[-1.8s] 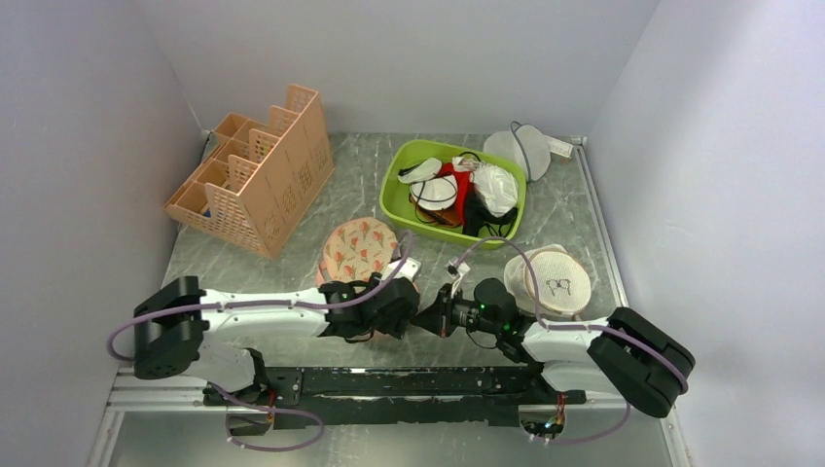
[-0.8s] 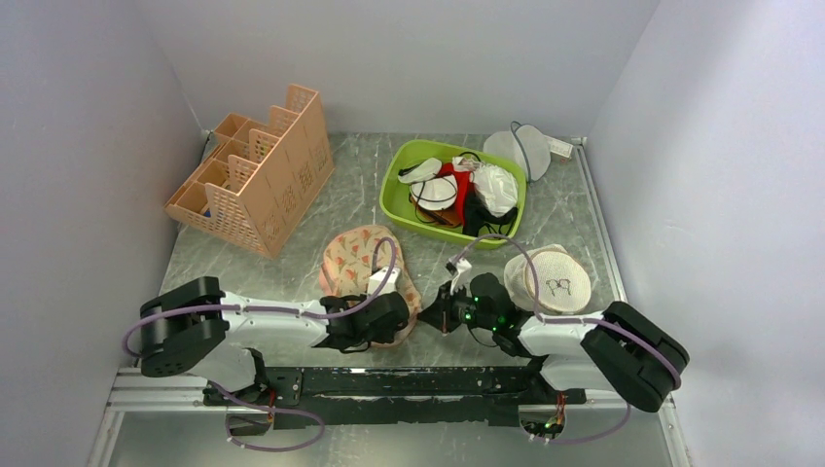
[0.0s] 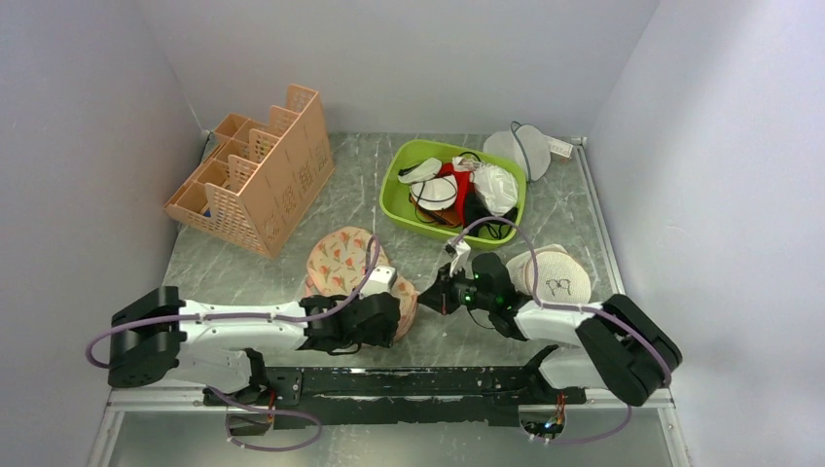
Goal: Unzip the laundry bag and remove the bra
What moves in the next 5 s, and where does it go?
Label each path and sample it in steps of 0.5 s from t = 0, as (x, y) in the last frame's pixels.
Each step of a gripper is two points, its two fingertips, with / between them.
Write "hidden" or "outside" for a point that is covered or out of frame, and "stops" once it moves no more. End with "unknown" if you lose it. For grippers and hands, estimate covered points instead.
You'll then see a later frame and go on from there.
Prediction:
peach patterned laundry bag: (358, 285) (357, 289) (353, 287) (357, 284) (360, 283) (360, 283) (360, 283) (358, 283) (357, 284) (368, 284) (395, 278)
robot's left gripper: (374, 325)/(395, 331) (388, 320)/(408, 331) (382, 325)/(383, 325) (363, 324)/(385, 335) (323, 291)/(349, 289) (287, 272)/(313, 264) (275, 268)/(301, 261) (274, 268)/(300, 261) (294, 282)/(321, 276) (322, 297)/(347, 291) (326, 306)/(350, 301)
robot's right gripper: (417, 298)/(418, 298) (410, 320)/(411, 320) (406, 318)/(407, 318) (409, 308)/(409, 307) (410, 306)/(425, 296) (337, 323)/(353, 303) (329, 330)/(334, 322) (332, 325)/(333, 325) (357, 315)/(358, 315) (411, 302)/(412, 302) (471, 306)/(472, 306)

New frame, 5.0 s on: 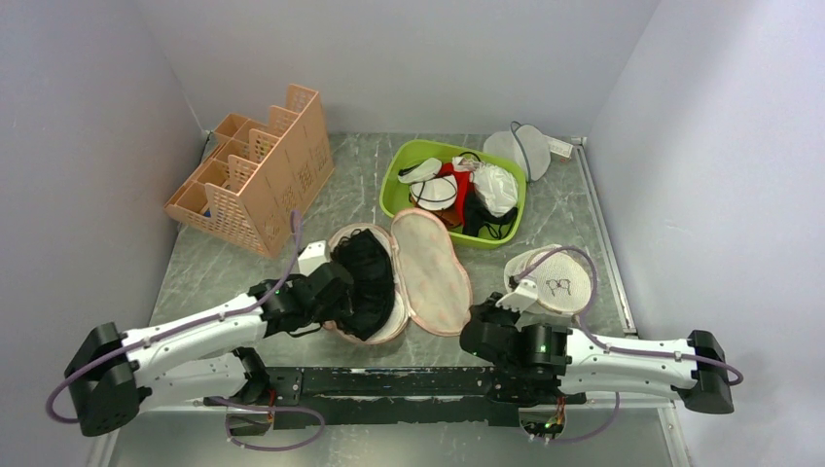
peach patterned laundry bag: (398, 277) (398, 277) (401, 279) (400, 279) (400, 279) (394, 298) (389, 313) stops
black bra: (362, 285) (362, 285) (363, 286) (363, 286) (363, 286) (357, 294) (352, 301) (352, 301) (354, 299) (375, 281) (420, 222)
robot's left gripper: (325, 308)/(349, 303) (328, 312)/(339, 310) (325, 322)/(341, 318) (321, 306)/(343, 301) (315, 300)/(339, 295) (315, 294)/(339, 290) stops
robot's right gripper: (473, 306)/(474, 306) (470, 303)/(471, 303) (466, 296)/(478, 297) (416, 281)/(440, 274) (399, 277)/(409, 274) (385, 314)/(392, 313) (384, 294)/(399, 291) (370, 305)/(378, 307) (366, 301)/(366, 301) (388, 262)/(389, 261) (436, 207)/(437, 206)

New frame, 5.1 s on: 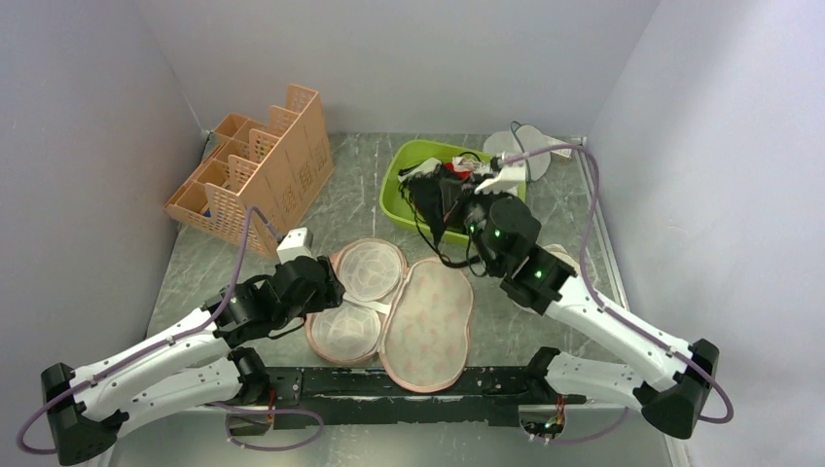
peach patterned laundry bag: (389, 313) (389, 313) (389, 313) (389, 313) (389, 313) (389, 313) (389, 313) (389, 313) (382, 308) (362, 302) (354, 303)
black bra: (432, 206) (445, 174) (447, 192) (450, 192) stops
robot's left gripper: (319, 291)/(343, 287) (319, 287)/(344, 284) (321, 288)/(345, 284) (325, 289)/(352, 286) (353, 291)/(384, 290) (432, 335)/(457, 349) (463, 341)/(479, 352) (467, 346)/(467, 346) (430, 295)/(430, 295) (342, 293)/(342, 293) (315, 298)/(315, 298)
robot's right gripper: (444, 179)/(446, 179) (465, 114)/(467, 114) (449, 197)/(450, 198) (450, 202)/(465, 205) (468, 203)/(504, 202) (504, 212)/(545, 213) (524, 218)/(567, 220) (523, 220)/(567, 222) (522, 220)/(566, 223) (501, 218)/(541, 219) (472, 225)/(508, 223)

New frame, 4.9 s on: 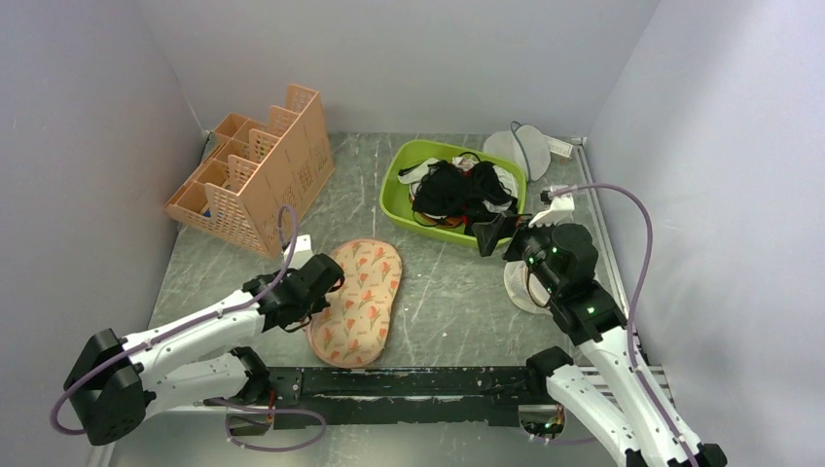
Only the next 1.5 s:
robot's left gripper: (316, 298)/(316, 298) (294, 293)/(326, 284) (291, 273)/(326, 265) (268, 169)/(309, 165)
robot's right gripper: (475, 224)/(512, 222) (460, 227)/(495, 224) (458, 228)/(493, 225) (495, 204)/(536, 204)

